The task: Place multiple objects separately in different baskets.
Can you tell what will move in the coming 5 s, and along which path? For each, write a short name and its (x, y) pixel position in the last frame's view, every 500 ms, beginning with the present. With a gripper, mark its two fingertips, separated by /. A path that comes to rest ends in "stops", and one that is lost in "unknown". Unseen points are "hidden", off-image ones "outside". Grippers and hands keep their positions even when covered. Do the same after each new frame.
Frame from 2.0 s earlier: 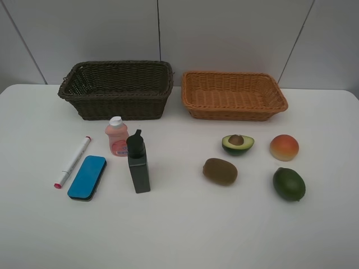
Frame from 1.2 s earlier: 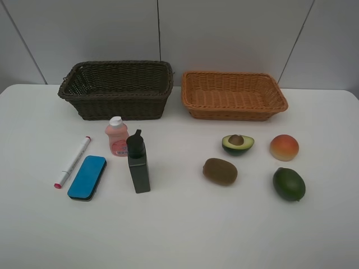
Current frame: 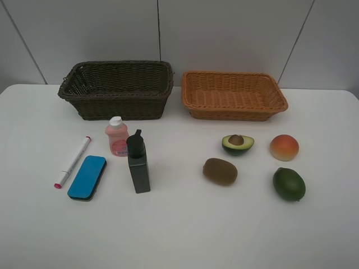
white marker with red ends: (72, 163) (72, 163) (72, 163) (72, 163) (70, 163) (61, 157) (69, 102) (87, 65) (99, 86) stops
left gripper: outside (0, 171)/(13, 173) (10, 152)/(47, 153) (37, 152)/(75, 154) (51, 159)/(81, 160) (59, 151)/(70, 152) (65, 96)/(77, 96) (77, 53)/(94, 52) (70, 67)/(102, 64) (45, 85)/(82, 82) (11, 131)/(51, 128)

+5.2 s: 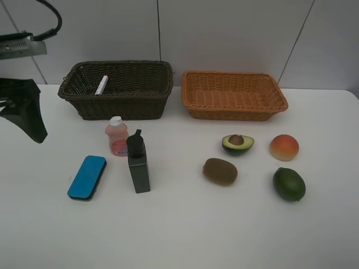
pink bottle with white cap: (118, 137) (118, 137) (118, 137) (118, 137) (118, 137) (118, 137) (118, 137) (118, 137) (114, 124) (109, 107) (104, 90)
left gripper: (0, 146)/(41, 143) (32, 160)/(76, 168) (58, 166)/(98, 173) (72, 146)/(110, 152) (86, 134)/(124, 136) (94, 137)/(132, 135) (98, 140)/(134, 137) (103, 140)/(132, 137) (98, 121)/(125, 118) (91, 98)/(117, 94) (83, 76)/(110, 70)

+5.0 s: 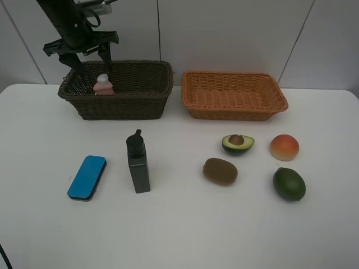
pink bottle with white cap: (104, 90) (111, 90) stops
blue whiteboard eraser: (87, 178) (87, 178) (87, 178) (87, 178) (87, 178) (87, 178) (85, 178) (91, 151) (112, 76) (118, 98) (118, 98)
left gripper: (83, 76)/(110, 70) (80, 59)/(112, 52) (52, 81)/(90, 71) (34, 163)/(78, 161) (57, 171)/(94, 167) (67, 184)/(102, 182) (69, 183)/(100, 181) (78, 153)/(105, 153) (100, 77)/(125, 75) (106, 79)/(136, 76) (106, 76)/(139, 71)

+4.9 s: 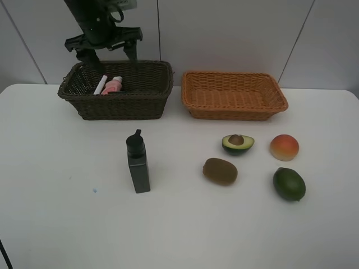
dark green pump bottle: (139, 163) (139, 163) (139, 163) (139, 163) (139, 163) (139, 163) (139, 163) (141, 134) (144, 85) (144, 87) (143, 90)
left gripper: (103, 72)/(135, 67) (118, 94)/(156, 91) (132, 117)/(177, 115) (92, 155)/(142, 152) (104, 161)/(152, 157) (118, 164)/(160, 161) (124, 164)/(161, 161) (129, 131)/(152, 130) (126, 76)/(151, 73) (117, 73)/(142, 69) (108, 69)/(134, 65)

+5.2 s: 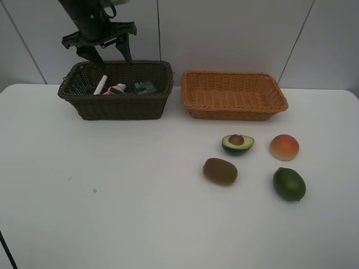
left gripper: (104, 67)/(131, 63) (76, 53)/(108, 54) outside outside outside outside outside outside outside outside outside
right gripper: outside outside outside outside outside outside outside (344, 182)/(358, 185) (326, 172)/(358, 174) (297, 171)/(339, 169) (282, 177)/(321, 173)

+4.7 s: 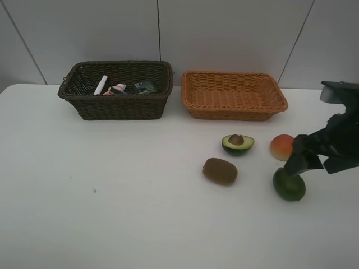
whole green lime: (289, 184) (289, 184) (289, 184) (289, 184) (292, 184) (269, 106) (243, 94) (256, 95) (261, 96) stops
right gripper: (287, 173)/(327, 170) (279, 179)/(318, 175) (272, 186)/(308, 179) (268, 196)/(305, 188) (275, 198)/(307, 189) (254, 117)/(282, 110) (240, 97)/(266, 94) (251, 84)/(281, 80) (275, 127)/(308, 126) (276, 142)/(309, 142) (268, 152)/(300, 152)

